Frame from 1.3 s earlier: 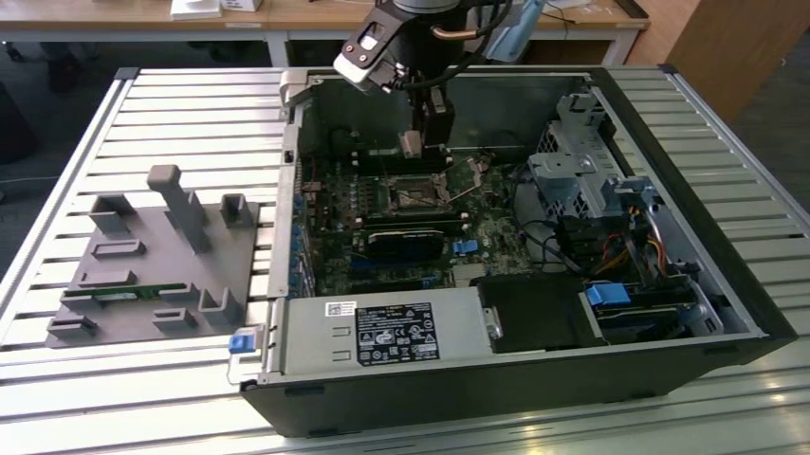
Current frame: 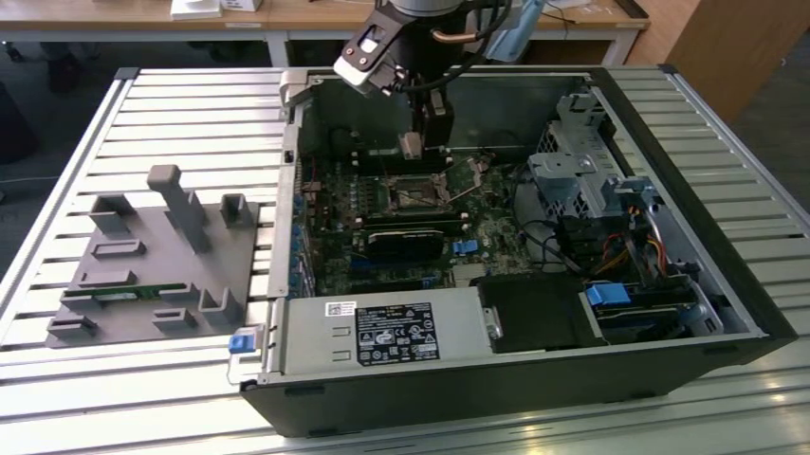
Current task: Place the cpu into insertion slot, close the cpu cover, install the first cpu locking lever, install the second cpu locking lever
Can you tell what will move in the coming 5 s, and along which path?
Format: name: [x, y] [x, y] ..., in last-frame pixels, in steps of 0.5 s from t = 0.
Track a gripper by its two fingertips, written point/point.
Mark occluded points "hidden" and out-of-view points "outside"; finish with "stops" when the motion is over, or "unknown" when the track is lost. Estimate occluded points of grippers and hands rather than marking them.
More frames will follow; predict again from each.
square silver CPU: [419, 144] [419, 147] [419, 147] [419, 148] [419, 149] [419, 149] [419, 150] [419, 153] [418, 156] stops
gripper: [429, 169]/[421, 145] [429, 171]/[421, 146] [428, 172]/[421, 147] [428, 172]/[421, 148] [428, 173]/[421, 148] [428, 173]/[421, 149] [428, 174]/[421, 150] [428, 178]/[421, 154] [427, 183]/[422, 158] stops

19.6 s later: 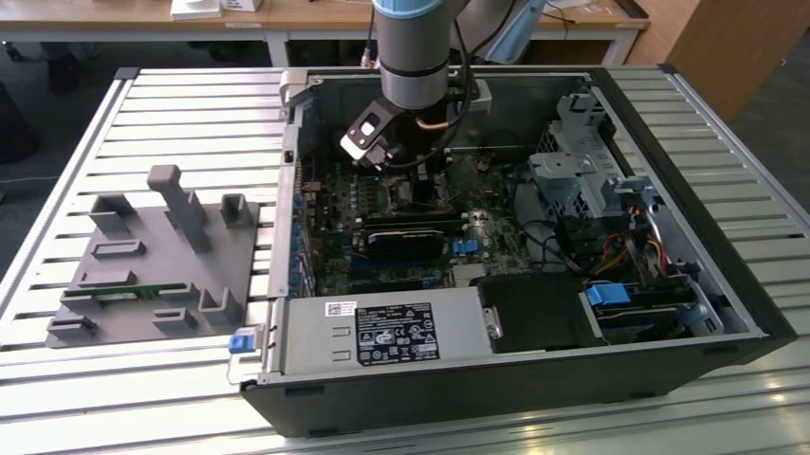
gripper: [420, 213]/[416, 190] [420, 215]/[416, 189] [420, 214]/[416, 188] [420, 211]/[416, 185] [420, 206]/[417, 188] [419, 200]/[417, 193] stops

